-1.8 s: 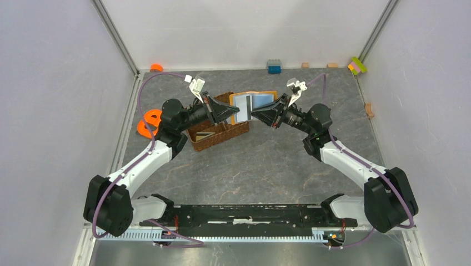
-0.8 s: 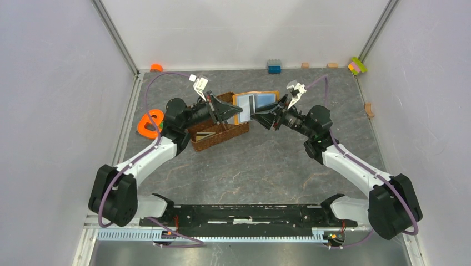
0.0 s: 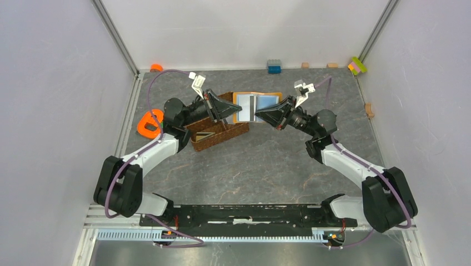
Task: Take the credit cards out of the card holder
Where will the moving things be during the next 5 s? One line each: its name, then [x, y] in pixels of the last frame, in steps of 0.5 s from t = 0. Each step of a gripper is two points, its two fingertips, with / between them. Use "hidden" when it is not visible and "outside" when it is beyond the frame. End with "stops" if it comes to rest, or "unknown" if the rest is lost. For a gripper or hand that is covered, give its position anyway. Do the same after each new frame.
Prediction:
orange card holder: [258, 107] [258, 107] [258, 106] [258, 107] [259, 108] [260, 109] [261, 109] [263, 110] [263, 110] [261, 115] [259, 119]
robot's left gripper: [242, 107]/[242, 107] [242, 106]/[242, 106] [243, 104]/[243, 104] [244, 104]/[244, 104] [245, 103]/[245, 103] [246, 105]/[246, 105] [249, 107]/[249, 107] [250, 107]/[250, 107] [251, 105]/[251, 105] [249, 109]/[249, 109] [247, 112]/[247, 112]

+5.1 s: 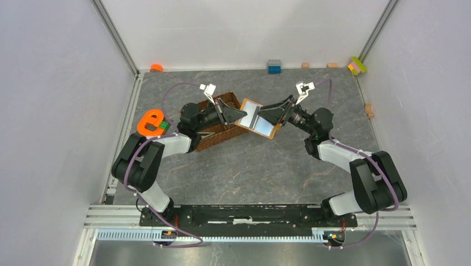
orange card holder: [258, 119] [253, 115] [250, 113] [251, 111] [252, 110] [253, 108] [254, 109] [254, 111] [252, 114] stops
grey credit card with black stripe: [250, 115] [245, 113] [243, 110] [243, 109] [244, 107] [246, 105] [247, 106] [247, 108] [245, 111] stops
robot's left gripper: [246, 112]/[246, 112] [240, 109]/[240, 109] [238, 108]/[238, 108] [237, 105]/[237, 105] [239, 106]/[239, 106] [242, 103]/[242, 103] [243, 103]/[243, 103] [244, 105]/[244, 105] [241, 109]/[241, 110] [237, 111]/[237, 111] [236, 109]/[236, 109]
robot's right gripper: [258, 111]/[261, 108] [250, 111]/[254, 108] [249, 111]/[251, 108] [247, 110]/[249, 107] [251, 111]/[252, 109] [253, 109]/[253, 107] [253, 107]/[253, 107] [254, 108]/[254, 108] [254, 111]/[254, 111] [252, 111]/[253, 110] [254, 110]/[262, 103]

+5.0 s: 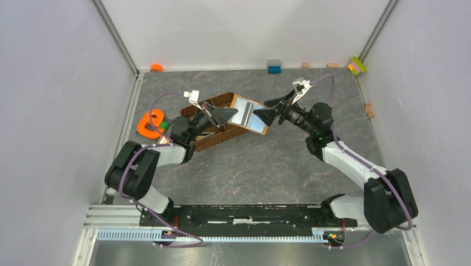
orange card holder: [249, 115] [251, 122] [244, 145] [240, 150] [240, 150] [239, 148] [240, 147] [242, 147] [244, 148] stops
grey credit card with black stripe: [241, 112] [244, 119] [238, 142] [234, 148] [234, 148] [232, 147] [233, 148] [235, 148] [238, 147] stops
robot's left gripper: [237, 109]/[237, 109] [238, 116]/[238, 116] [232, 144]/[232, 144] [229, 144]/[229, 144] [229, 144]/[229, 144] [228, 146]/[230, 146] [225, 150]/[232, 150] [230, 146]/[233, 145] [232, 147]/[233, 146] [233, 148]/[233, 148] [236, 149]/[236, 149]
robot's right gripper: [255, 110]/[265, 102] [267, 112]/[283, 108] [259, 138]/[274, 129] [255, 158]/[269, 147] [253, 167]/[267, 157] [244, 159]/[261, 150] [253, 157]/[269, 150] [255, 155]/[273, 147] [255, 153]/[272, 146] [253, 150]/[260, 146] [244, 151]/[246, 150]

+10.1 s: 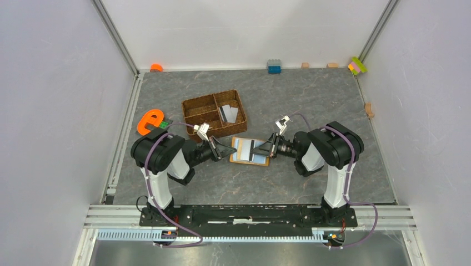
orange card holder: [250, 151] [241, 152] stops
grey credit card with black stripe: [247, 150] [256, 146] [245, 123] [232, 111] [229, 114] [229, 115] [229, 115] [243, 117] [254, 118] hidden hidden
brown wicker basket: [214, 116] [214, 116] [214, 116] [214, 116] [214, 116] [214, 116] [215, 116] [228, 118] [240, 118] stops
robot's right gripper: [252, 150]/[252, 150] [260, 147]/[260, 147] [249, 125]/[249, 125] [236, 110]/[236, 110] [230, 109]/[234, 108] [243, 104]/[253, 101] [244, 116]/[250, 114] [259, 116]/[259, 116] [271, 118]/[280, 118] [254, 118]/[263, 115] [248, 120]/[252, 119]

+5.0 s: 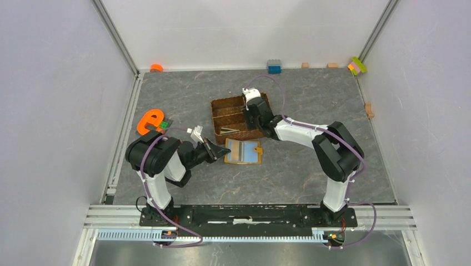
robot's right gripper: [248, 120]/[251, 119] [251, 115]/[251, 115] [253, 106]/[267, 104] [272, 116]/[294, 115] [268, 128]/[288, 124] [254, 155]/[263, 149] [241, 154]/[244, 152] [243, 156]/[245, 155] stops

